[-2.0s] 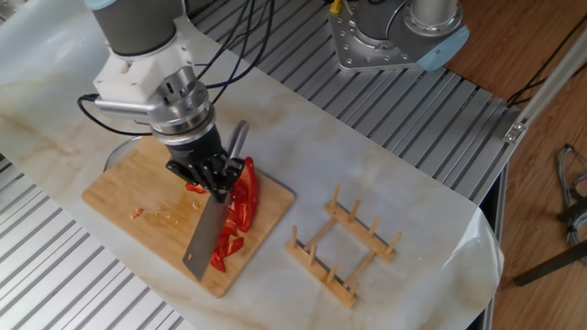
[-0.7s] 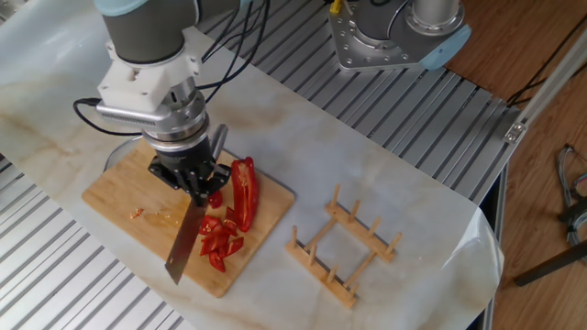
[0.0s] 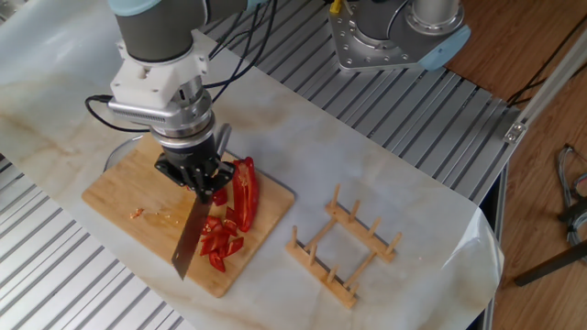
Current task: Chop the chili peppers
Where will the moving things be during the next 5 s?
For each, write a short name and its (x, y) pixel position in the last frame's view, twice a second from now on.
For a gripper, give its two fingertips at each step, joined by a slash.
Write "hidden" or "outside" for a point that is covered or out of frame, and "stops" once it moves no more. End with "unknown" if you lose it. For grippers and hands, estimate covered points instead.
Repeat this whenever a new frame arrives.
steel cleaver knife: (201, 205) (210, 205) (216, 204) (214, 204) (189, 211) (151, 223) (148, 228) (157, 224) (169, 220) (175, 218) (176, 214)
small red chili chunk: (219, 196) (229, 195) (236, 194) (234, 193) (208, 202) (166, 214) (161, 220) (168, 217) (175, 215) stops
gripper: (208, 199)/(207, 199) (216, 198)/(215, 198) (224, 198)/(223, 198) (226, 197)/(225, 197) (199, 202)/(198, 202) (164, 217)/(163, 216) (151, 223)/(150, 223) (158, 219)/(157, 219) (171, 218)/(170, 219) (178, 217)/(177, 217) (177, 214)/(176, 214)

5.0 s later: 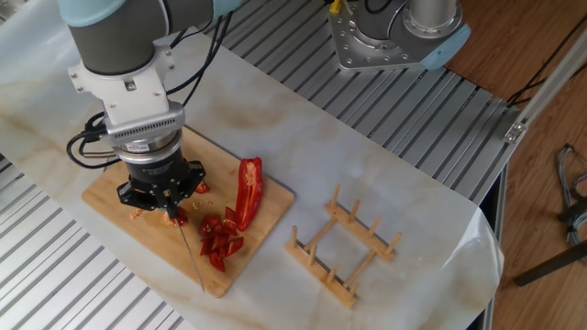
steel cleaver knife: (176, 214) (168, 214) (163, 214) (164, 213) (151, 204) (139, 196) (128, 188) (128, 183) (122, 187) (116, 195) (131, 192)
gripper: (177, 214)/(176, 214) (173, 211)/(172, 211) (164, 212)/(163, 212) (164, 209)/(163, 209) (162, 204)/(161, 204) (145, 200)/(144, 200) (136, 182)/(135, 182) (140, 179)/(140, 179) (134, 182)/(133, 181) (123, 191)/(123, 190) (137, 194)/(136, 193)

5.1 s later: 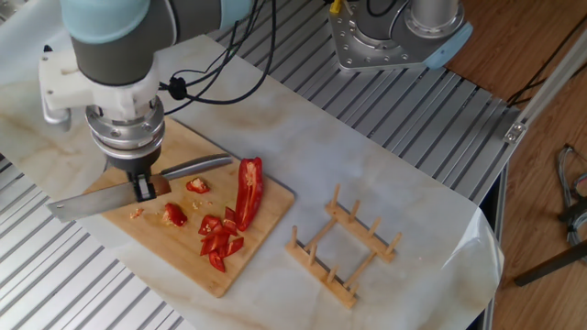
steel cleaver knife: (135, 191) (129, 191) (126, 202) (123, 213) (126, 221) (134, 220) (132, 218) (137, 217) (141, 217) (147, 212) (149, 206)
small red chili chunk: (174, 215) (174, 215) (174, 215) (174, 215) (175, 215) (176, 215) (176, 214) (177, 211) (178, 209) (181, 204) (183, 201)
gripper: (143, 190)/(143, 189) (137, 190)/(137, 190) (126, 198)/(126, 197) (128, 213)/(128, 212) (136, 221)/(135, 220) (144, 219)/(143, 218) (134, 220)/(134, 219) (139, 222)/(139, 222) (150, 218)/(149, 217) (157, 208)/(156, 208) (159, 204)/(158, 203)

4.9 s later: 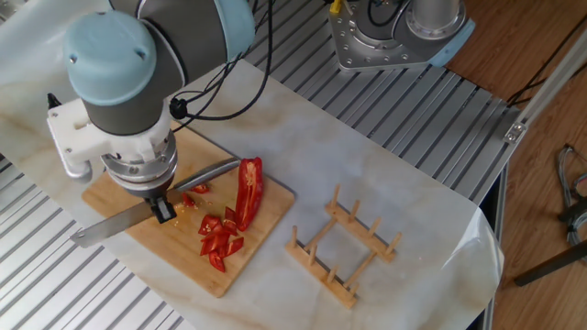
steel cleaver knife: (150, 207) (146, 200) (138, 191) (130, 191) (136, 195) (141, 198) (140, 205) (142, 217) (145, 228) (147, 235) (154, 231)
small red chili chunk: (183, 201) (183, 202) (182, 203) (182, 203) (182, 203) (182, 204) (182, 209) (184, 211) stops
gripper: (159, 204)/(158, 204) (156, 200)/(156, 199) (146, 189)/(146, 188) (139, 189)/(139, 189) (144, 193)/(144, 192) (149, 195)/(149, 195) (148, 205)/(148, 204) (147, 216)/(147, 215) (145, 223)/(145, 222) (155, 232)/(154, 232) (157, 228)/(156, 228)

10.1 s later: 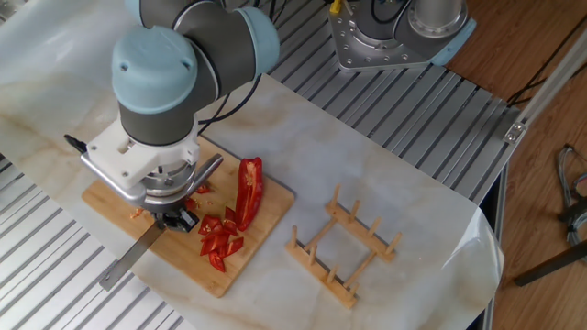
steel cleaver knife: (160, 225) (166, 228) (162, 226) (164, 229) (172, 234) (181, 234) (188, 231) (185, 233) (173, 234) (160, 235) (152, 236)
gripper: (166, 225)/(166, 224) (172, 226)/(171, 226) (167, 222)/(166, 221) (169, 224)/(169, 223) (181, 230)/(180, 230) (189, 229)/(188, 229) (192, 227)/(192, 227) (189, 229)/(188, 229) (178, 235)/(177, 235) (165, 234)/(164, 234) (149, 228)/(148, 228)

